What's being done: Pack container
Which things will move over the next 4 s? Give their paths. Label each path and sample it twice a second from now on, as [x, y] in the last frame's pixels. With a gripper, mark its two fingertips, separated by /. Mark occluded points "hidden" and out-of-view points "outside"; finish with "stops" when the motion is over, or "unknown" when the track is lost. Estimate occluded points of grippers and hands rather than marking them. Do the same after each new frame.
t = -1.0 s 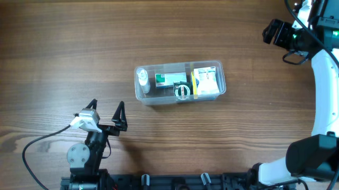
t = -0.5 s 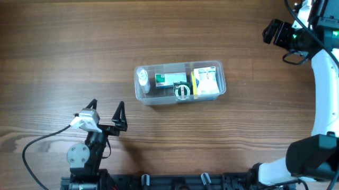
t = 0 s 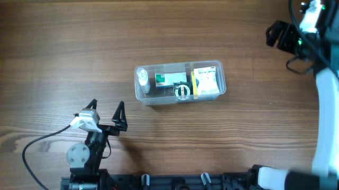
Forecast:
robot's right gripper: [268, 31]/[297, 40] [256, 69]/[288, 68] [246, 93]/[275, 89] [237, 99]/[265, 94] stops

